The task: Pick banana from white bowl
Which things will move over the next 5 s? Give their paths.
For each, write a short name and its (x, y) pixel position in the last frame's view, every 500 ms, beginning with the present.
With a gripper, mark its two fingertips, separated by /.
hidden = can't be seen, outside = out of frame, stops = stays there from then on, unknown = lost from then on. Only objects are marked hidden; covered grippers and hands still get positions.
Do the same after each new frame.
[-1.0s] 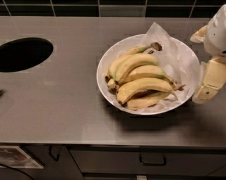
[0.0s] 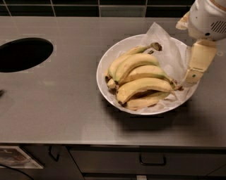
robot gripper with beige fingers: (177, 27)/(185, 86) (158, 29)/(170, 83) (138, 31)/(156, 81) (132, 37)/(148, 78) (132, 40)/(145, 76) (131, 41)/(144, 75) (131, 42)/(142, 75) (132, 43)/(143, 74) (134, 44)/(145, 74) (134, 45)/(145, 75) (134, 46)/(144, 75)

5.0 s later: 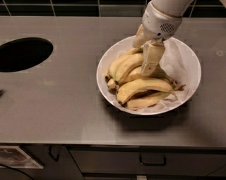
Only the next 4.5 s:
yellow banana with greenish tip: (136, 64) (136, 64) (136, 64) (136, 64) (136, 64) (136, 63) (137, 62) (139, 57) (141, 51) (144, 47)
robot gripper with beige fingers: (134, 46)/(144, 75) (132, 49)/(141, 73) (131, 51)/(139, 72) (131, 53)/(137, 69) (131, 54)/(136, 68) (131, 54)/(136, 67) (132, 52)/(137, 66) (135, 46)/(141, 61) (141, 39)/(146, 57) (146, 34)/(150, 53)

